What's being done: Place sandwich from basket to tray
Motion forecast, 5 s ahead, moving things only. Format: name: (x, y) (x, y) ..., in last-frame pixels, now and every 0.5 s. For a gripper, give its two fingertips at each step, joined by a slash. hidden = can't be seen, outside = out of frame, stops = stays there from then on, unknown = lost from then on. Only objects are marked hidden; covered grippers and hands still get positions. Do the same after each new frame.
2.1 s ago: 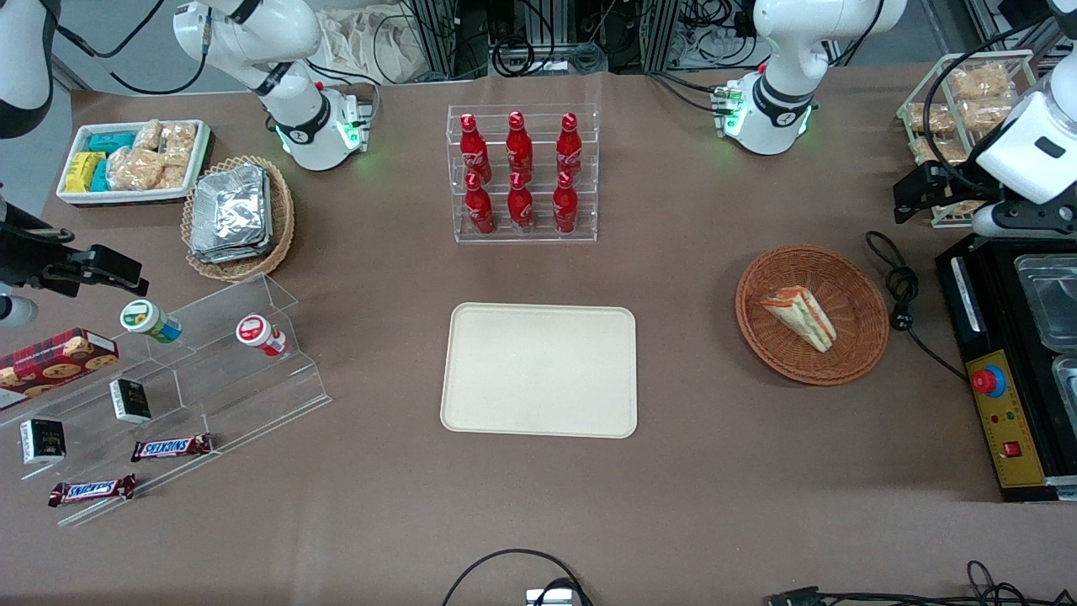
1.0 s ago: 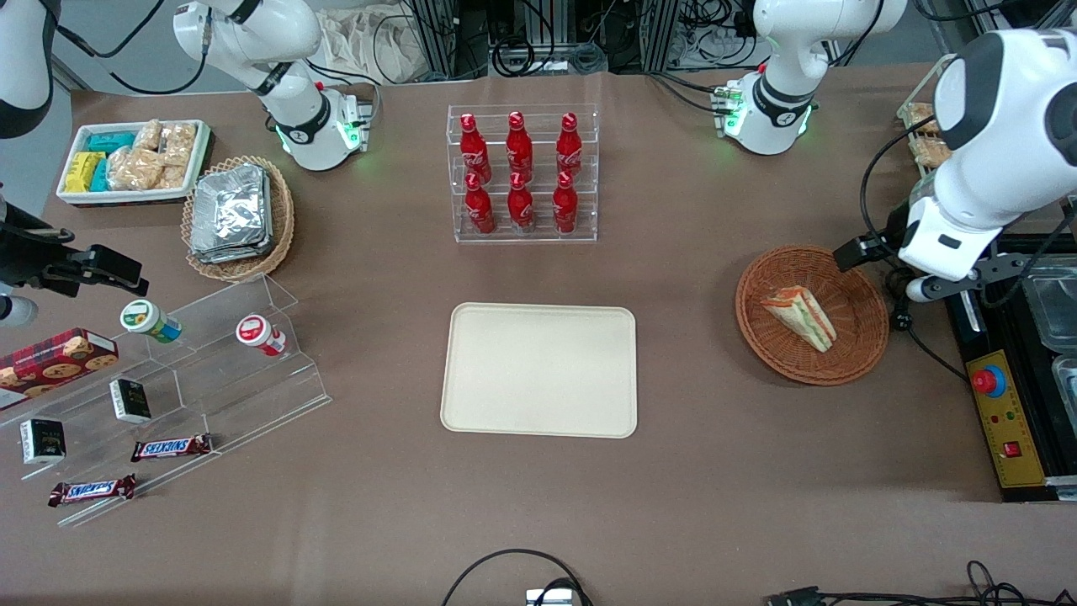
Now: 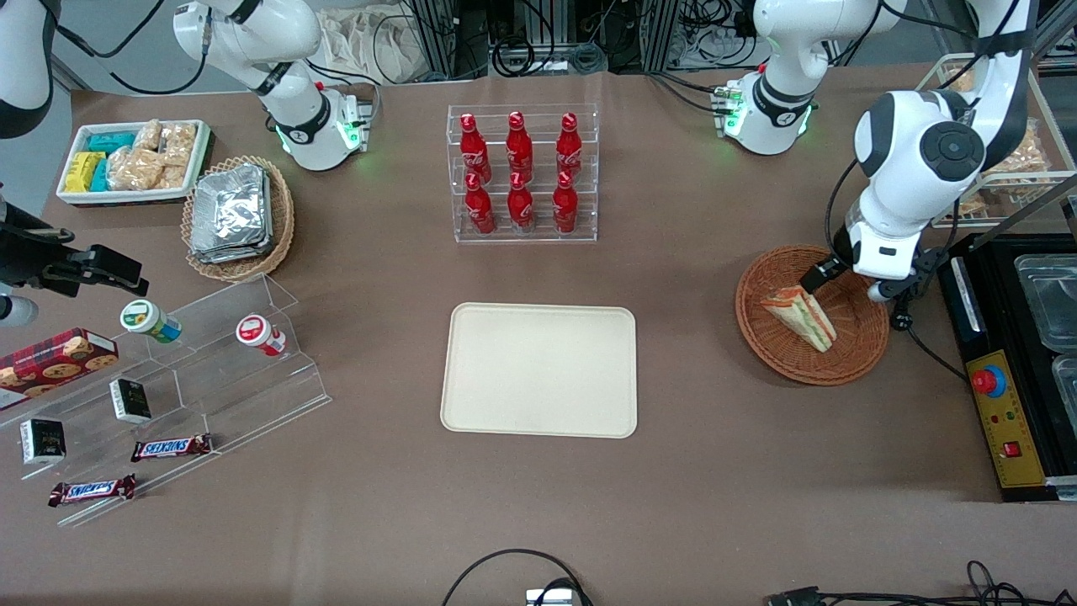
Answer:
triangular sandwich: (803, 316) (803, 316) (803, 316) (803, 316) (803, 316) (806, 318) (801, 318) (790, 314) (734, 322) (664, 335) (624, 359)
gripper: (809, 289)/(847, 263) (804, 303)/(837, 276) (796, 314)/(825, 286) (790, 319)/(818, 291) (782, 320)/(809, 295) (790, 315)/(799, 307) (811, 304)/(823, 299) (790, 296)/(805, 294) (731, 288)/(743, 289) (662, 308)/(674, 310) (620, 334)/(631, 336)

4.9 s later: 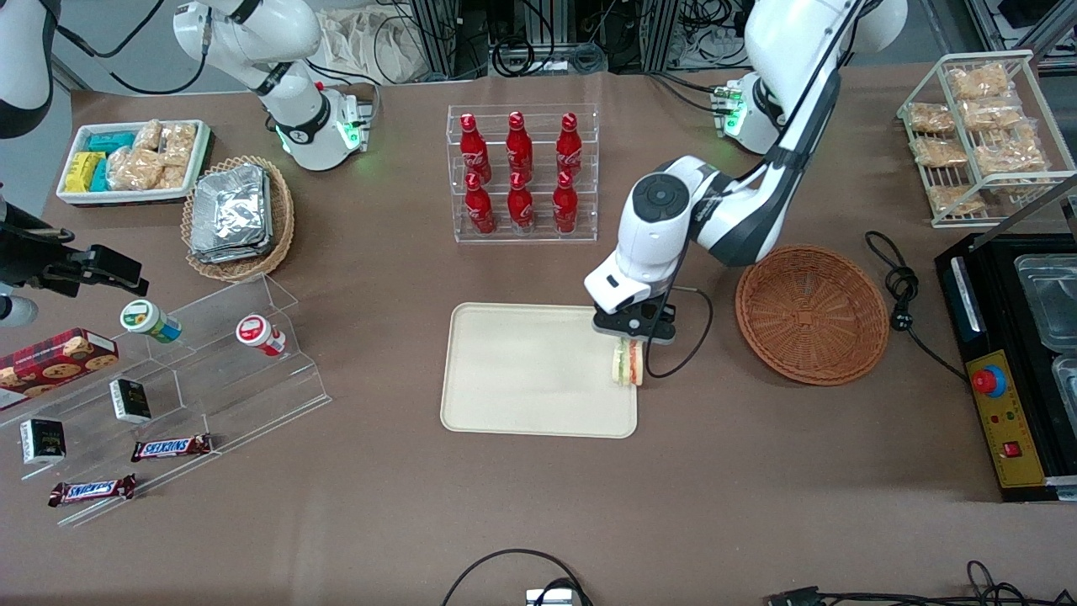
triangular sandwich: (628, 357) (608, 372) (601, 382) (602, 382) (599, 379) (599, 374) stops
gripper: (624, 331)/(636, 333) (603, 345)/(615, 347) (597, 358)/(607, 360) (592, 359)/(611, 362) (572, 354)/(614, 359) (577, 365)/(623, 368) (628, 373)/(679, 368) (707, 374)/(762, 360) (772, 367)/(830, 351) (830, 342)/(895, 330) (873, 284)/(943, 281)

